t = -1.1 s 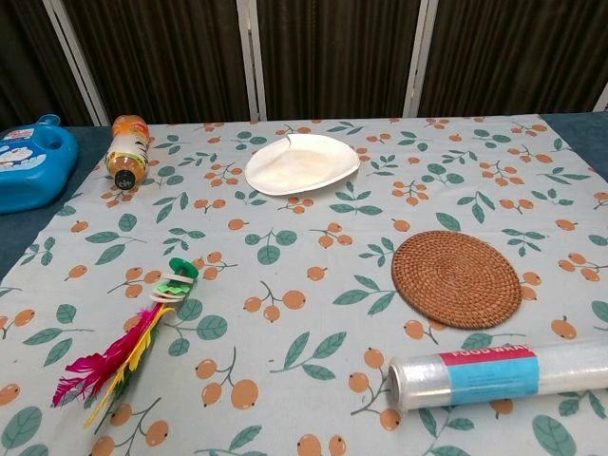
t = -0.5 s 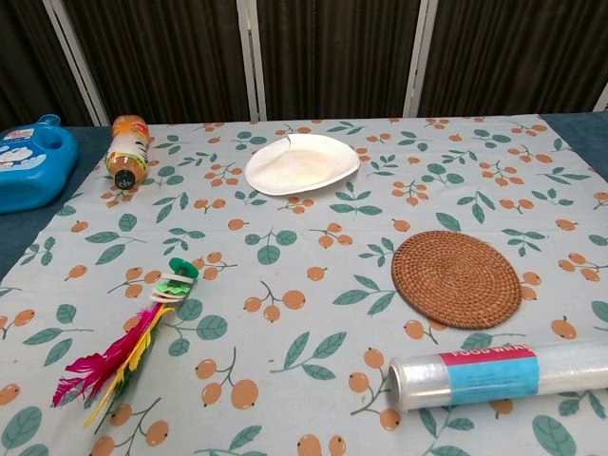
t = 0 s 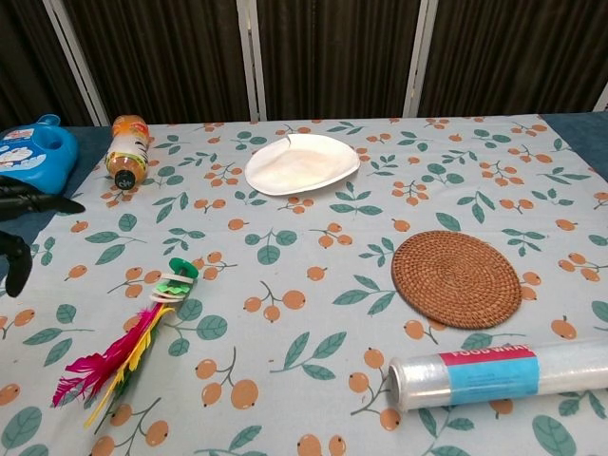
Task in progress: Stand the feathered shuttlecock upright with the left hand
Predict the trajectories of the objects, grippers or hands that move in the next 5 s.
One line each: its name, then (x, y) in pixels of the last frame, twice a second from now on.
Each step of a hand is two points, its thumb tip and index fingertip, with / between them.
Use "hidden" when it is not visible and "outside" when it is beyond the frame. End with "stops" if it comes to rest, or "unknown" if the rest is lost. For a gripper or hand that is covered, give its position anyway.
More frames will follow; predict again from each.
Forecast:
colorful feathered shuttlecock: (135, 338) (135, 338) (135, 338) (136, 339) (140, 342) (136, 328) (147, 276) (146, 240) (141, 235) (134, 242) (120, 247)
left five-fingered robot hand: (0, 313)/(12, 294) (9, 369)/(40, 347) (46, 384)/(71, 363) (62, 392)/(77, 377) (77, 388)/(80, 383) (80, 355)/(81, 350) (99, 271)/(103, 265) (112, 209)/(115, 201) (110, 202)/(110, 193) (91, 154)/(87, 143) (61, 64)/(52, 52)

